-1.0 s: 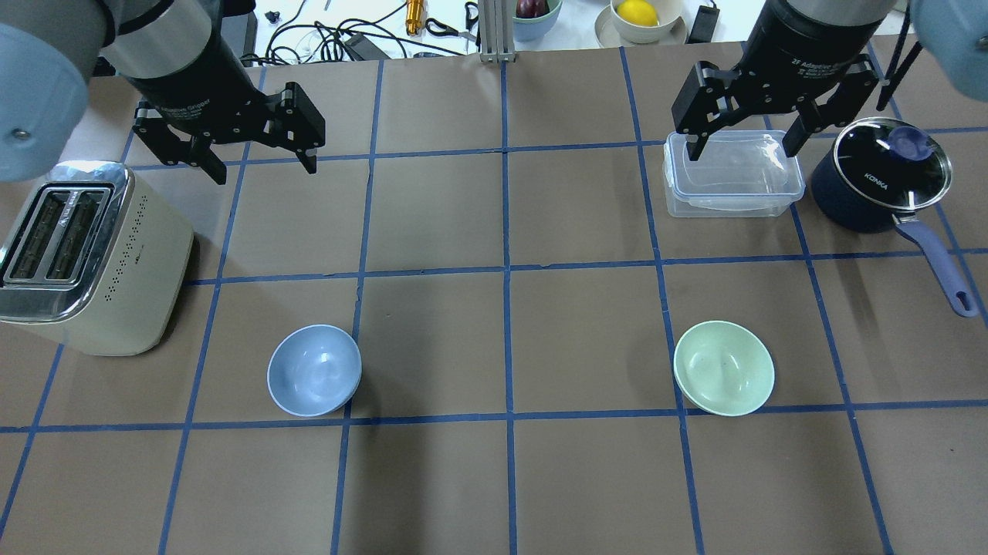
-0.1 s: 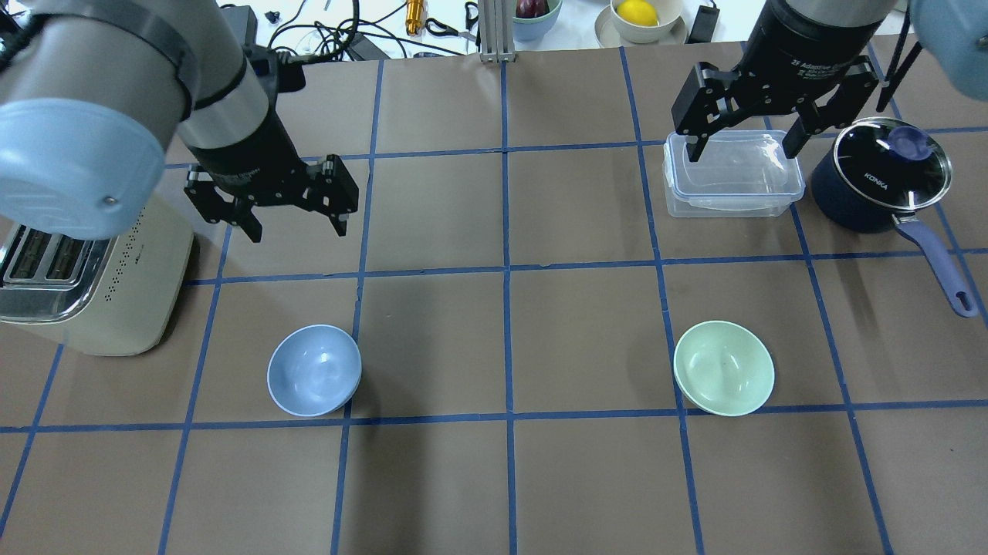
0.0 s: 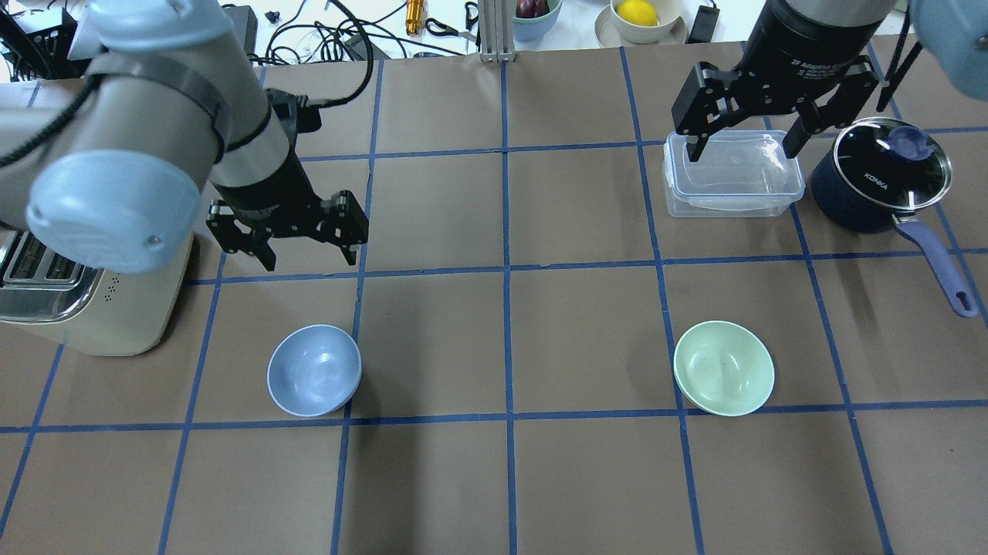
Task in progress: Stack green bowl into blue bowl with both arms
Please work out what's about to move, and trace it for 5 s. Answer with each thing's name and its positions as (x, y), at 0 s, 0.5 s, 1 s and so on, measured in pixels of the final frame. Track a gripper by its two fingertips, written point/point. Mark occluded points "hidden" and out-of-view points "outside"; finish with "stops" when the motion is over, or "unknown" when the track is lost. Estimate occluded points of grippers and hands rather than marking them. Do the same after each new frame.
blue bowl: (315, 370) (315, 370) (315, 370) (335, 345) (356, 320) (433, 297) (497, 283) stops
robot's left gripper: (277, 266)/(350, 260) (314, 345)/(376, 340) (328, 376)/(383, 371) (351, 368)/(369, 367) (393, 317)/(397, 317) (490, 266)/(493, 266) (532, 271)/(535, 271) (480, 243)/(522, 234) (330, 200)/(396, 196) (248, 194)/(327, 194) (244, 182)/(325, 183)
robot's right gripper: (694, 154)/(783, 152) (694, 153)/(783, 151) (694, 152)/(783, 151) (694, 154)/(783, 153) (694, 156)/(783, 154) (695, 156)/(784, 155) (696, 156)/(785, 154) (697, 155)/(785, 154) (712, 190)/(793, 189) (735, 277)/(803, 276) (731, 349)/(794, 348)

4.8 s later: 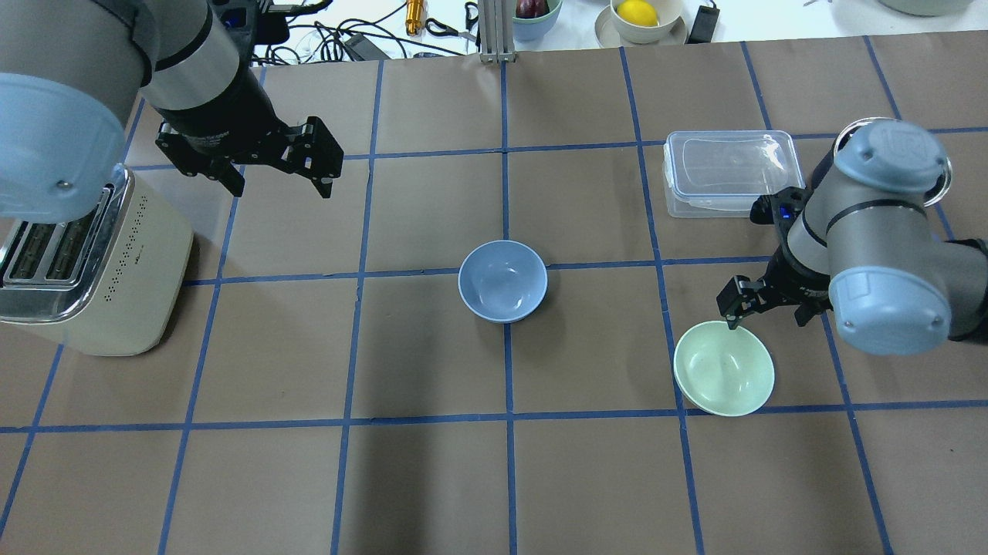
green bowl: (724, 368) (724, 368) (724, 368) (722, 368) (707, 352) (654, 285) (601, 256) (546, 266) (502, 275) stops
robot's right gripper: (733, 320)/(796, 318) (733, 370)/(792, 370) (733, 376)/(792, 375) (745, 379)/(776, 378) (760, 357)/(764, 357) (727, 282)/(730, 282) (618, 260)/(622, 260) (551, 282)/(554, 282) (544, 283)/(549, 284) (536, 233)/(589, 243) (581, 170)/(657, 173)

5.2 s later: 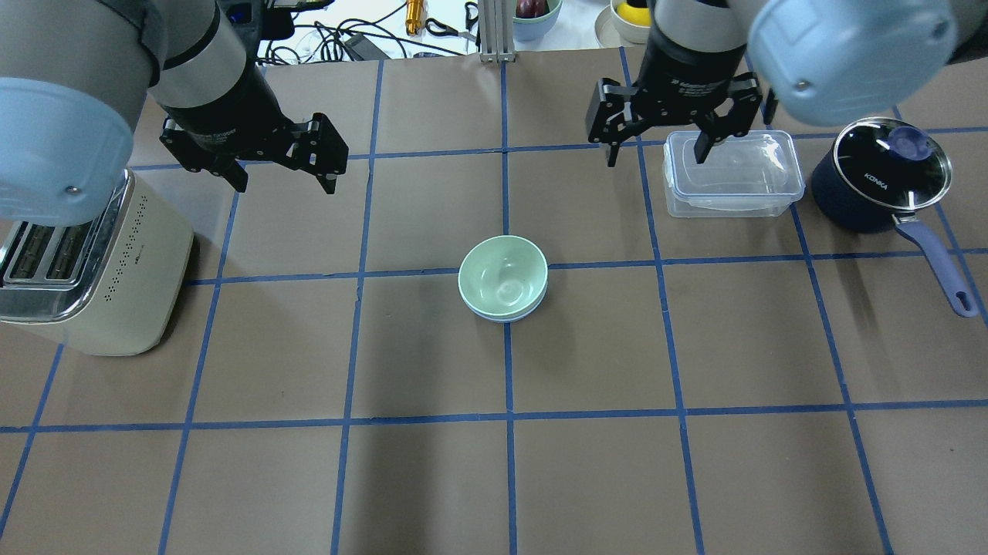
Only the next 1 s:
robot's right gripper: (616, 158)/(697, 157) (699, 173)/(774, 168) (698, 157)/(782, 161)

